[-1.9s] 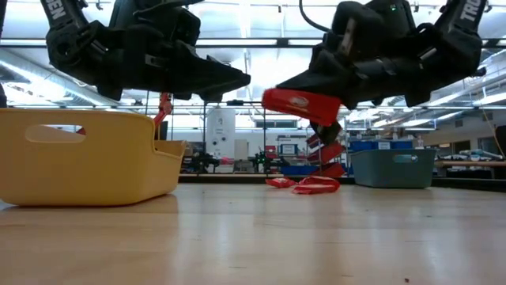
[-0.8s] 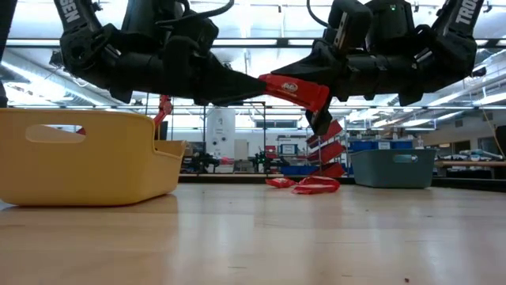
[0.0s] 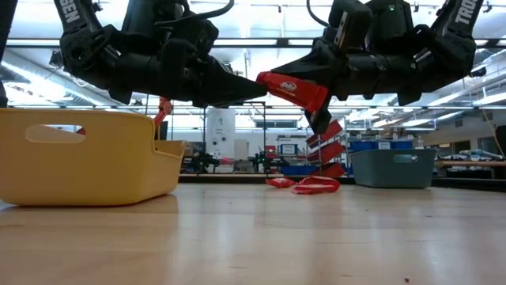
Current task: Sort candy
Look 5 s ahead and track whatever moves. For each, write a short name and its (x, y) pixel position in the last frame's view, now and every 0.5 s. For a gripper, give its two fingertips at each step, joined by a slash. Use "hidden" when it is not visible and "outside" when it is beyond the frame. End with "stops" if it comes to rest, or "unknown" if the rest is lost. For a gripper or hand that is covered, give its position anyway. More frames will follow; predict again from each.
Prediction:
red wrapped candy bar: (293, 89) (279, 105) (286, 73) (294, 38) (302, 3) hidden hidden (389, 33) (387, 33) (385, 33) (383, 32)
robot's left gripper: (267, 90)/(267, 90) (266, 91)/(266, 91) (267, 84)/(267, 84) (263, 39)/(263, 39) outside outside outside (362, 33)/(362, 33) (366, 31)/(366, 31) (368, 18)/(368, 18) (370, 15)/(370, 15)
robot's right gripper: (271, 75)/(270, 82) (277, 86)/(275, 101) (285, 80)/(282, 96) (339, 112)/(335, 131) (374, 24)/(364, 44) outside outside (446, 20)/(438, 24) (411, 35)/(403, 40) (393, 32)/(386, 40) (383, 33)/(379, 37)

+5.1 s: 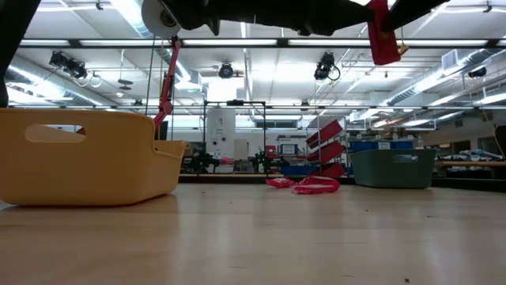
red wrapped candy bar: (382, 31) (379, 33) (416, 39) hidden hidden hidden hidden hidden hidden hidden hidden
robot's left gripper: (370, 14)/(370, 14) (364, 22)/(365, 22) (339, 66)/(344, 68) (329, 72)/(335, 76) (295, 79)/(298, 83) (279, 87)/(282, 90) (270, 97)/(273, 100) (259, 84)/(262, 88) (224, 49)/(225, 49) (198, 44)/(199, 42) (185, 60)/(185, 58)
robot's right gripper: (382, 32)/(378, 35) (381, 33)/(380, 34) (416, 40)/(414, 40) outside outside outside outside outside (377, 46)/(376, 51) (312, 77)/(313, 80) (295, 144)/(296, 142)

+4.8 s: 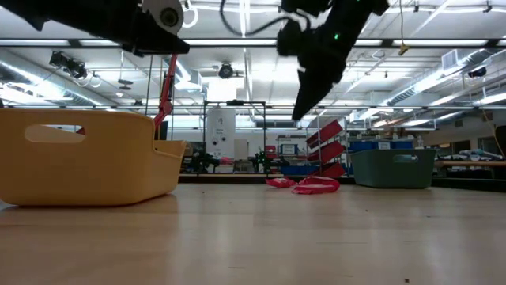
red wrapped candy bar: (315, 189) (315, 189) (315, 189) (315, 189) (316, 189) (320, 184) (304, 145) (258, 61) (251, 46) (248, 45) (244, 40)
robot's left gripper: (189, 50)/(189, 48) (180, 73)/(181, 71) (180, 74)/(181, 72) (180, 75)/(180, 74) (180, 75)/(180, 73) (180, 74)/(181, 72) (183, 61)/(181, 58) (209, 57)/(205, 55) (224, 44)/(219, 41) (225, 38)/(220, 35) (225, 37)/(220, 33)
robot's right gripper: (295, 117)/(296, 117) (298, 167)/(300, 164) (315, 174)/(302, 167) (322, 190)/(307, 181) (323, 195)/(313, 190) (326, 193)/(324, 194) (305, 143)/(304, 153) (250, 40)/(246, 60) (247, 31)/(243, 53) (247, 30)/(243, 51) (241, 30)/(236, 50)

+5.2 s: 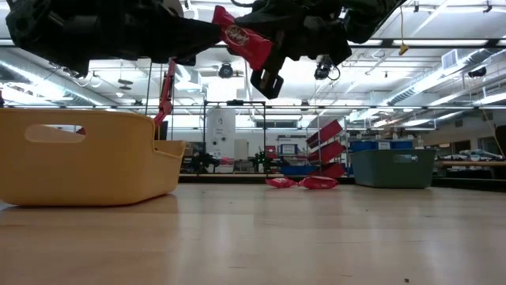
red wrapped candy bar: (242, 38) (241, 37) (240, 12) (240, 27) hidden hidden hidden (62, 1) (59, 0) hidden hidden
robot's left gripper: (225, 35)/(221, 31) (223, 32)/(222, 30) (217, 13)/(217, 13) (226, 9)/(226, 8) (221, 53)/(222, 52) (212, 3)/(212, 2) outside outside outside outside outside
robot's right gripper: (237, 23)/(232, 43) (236, 25)/(231, 45) (260, 33)/(250, 60) (266, 70)/(256, 88) (274, 61)/(264, 80) (262, 22)/(258, 42) outside outside outside outside outside

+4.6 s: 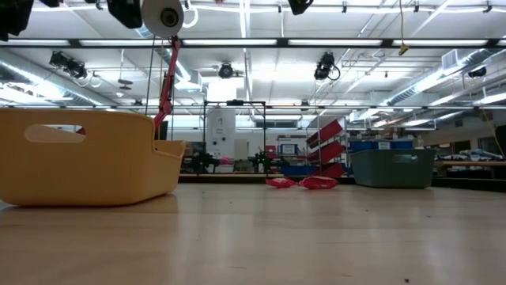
red wrapped candy bar: hidden hidden (210, 8) (213, 4) (217, 9) (258, 18) (447, 39) hidden hidden hidden hidden
robot's left gripper: outside outside outside outside outside (196, 9)/outside (193, 29)/(197, 22) (192, 32)/(196, 26) (192, 27)/(196, 22) stops
robot's right gripper: outside outside outside/(228, 5) outside/(220, 11) (218, 9)/(219, 13) (242, 24)/(242, 27) (457, 32)/(454, 36) outside outside outside outside

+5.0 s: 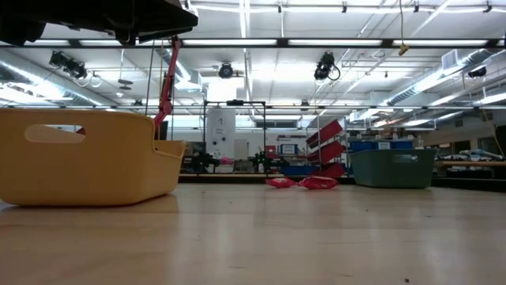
robot's left gripper: (192, 26)/(196, 21) (192, 26)/(196, 21) (192, 26)/(196, 21) (196, 9)/outside (196, 15)/(199, 6) (190, 36)/(196, 31) (183, 44)/(191, 43) (162, 53)/(172, 57) (162, 54)/(172, 58) (162, 59)/(172, 63) (162, 59)/(172, 63)
robot's right gripper: outside outside outside outside (322, 35)/(323, 50) (298, 87)/(304, 94) (276, 119)/(283, 123) (271, 150)/(281, 153) (273, 164)/(283, 165) (277, 177)/(285, 178) (265, 180)/(271, 182)

